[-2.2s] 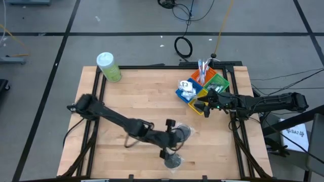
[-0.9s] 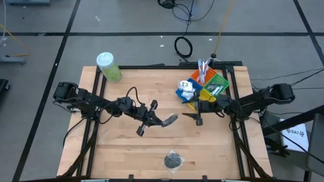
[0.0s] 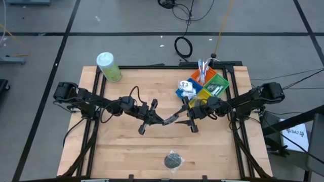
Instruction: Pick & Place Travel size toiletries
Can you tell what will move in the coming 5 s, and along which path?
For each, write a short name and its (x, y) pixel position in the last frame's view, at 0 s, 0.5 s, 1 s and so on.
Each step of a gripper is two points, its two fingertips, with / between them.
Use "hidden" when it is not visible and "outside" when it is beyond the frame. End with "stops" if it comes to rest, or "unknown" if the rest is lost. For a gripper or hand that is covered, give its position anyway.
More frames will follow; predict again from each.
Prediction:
dark round item in clear wrapper: (171, 120) (171, 117) (195, 106) (200, 104) (200, 104) (200, 104) (198, 104) (198, 103) stops
dark round item in clear wrapper: (173, 161) (173, 161) (173, 161) (173, 161) (173, 161) (173, 161) (173, 161) (174, 151) (175, 138) (177, 129) (179, 128)
robot's left gripper: (165, 123)/(165, 123) (166, 120)/(166, 121) (161, 104)/(163, 115) (159, 103)/(162, 112) (159, 103)/(162, 112) (160, 107)/(162, 115) (165, 129)/(165, 136) (172, 151)/(170, 158) (167, 135)/(168, 141) (170, 126)/(170, 130) (173, 126)/(174, 130)
robot's right gripper: (175, 122)/(173, 115) (174, 119)/(174, 118) (192, 99)/(192, 98) (205, 96)/(206, 95) (200, 100)/(205, 95) (196, 103)/(201, 95) (190, 113)/(191, 102) (189, 113)/(190, 104) (189, 114)/(190, 104) (187, 123)/(190, 117) (185, 128)/(188, 123)

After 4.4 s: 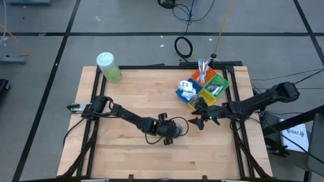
dark round item in clear wrapper: (176, 129) (179, 128) (181, 128) (184, 128) (183, 129) (183, 122) (196, 103) (200, 96) (197, 98) stops
robot's left gripper: (169, 126)/(170, 131) (173, 126)/(173, 130) (179, 123)/(180, 127) (184, 123)/(184, 128) (185, 123)/(185, 127) (181, 126)/(181, 131) (165, 110)/(166, 115) (161, 102)/(164, 106) (162, 101)/(164, 105) (163, 107)/(164, 112) (142, 104)/(142, 109)
robot's right gripper: (188, 120)/(191, 113) (185, 127)/(187, 122) (186, 129)/(189, 124) (186, 130)/(189, 125) (189, 133)/(190, 132) (186, 133)/(186, 133) (202, 102)/(202, 102) (210, 98)/(210, 98) (196, 106)/(199, 99) (194, 117)/(194, 109) (214, 116)/(210, 108)

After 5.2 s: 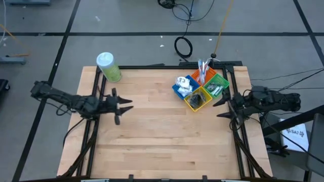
robot's left gripper: (134, 101)/(134, 106) (125, 100)/(125, 104) (126, 104)/(126, 109) stops
robot's right gripper: (217, 115)/(213, 106) (217, 116)/(213, 107) (226, 121)/(220, 112) (217, 120)/(212, 111) (208, 117)/(205, 109) (205, 120)/(203, 112) stops

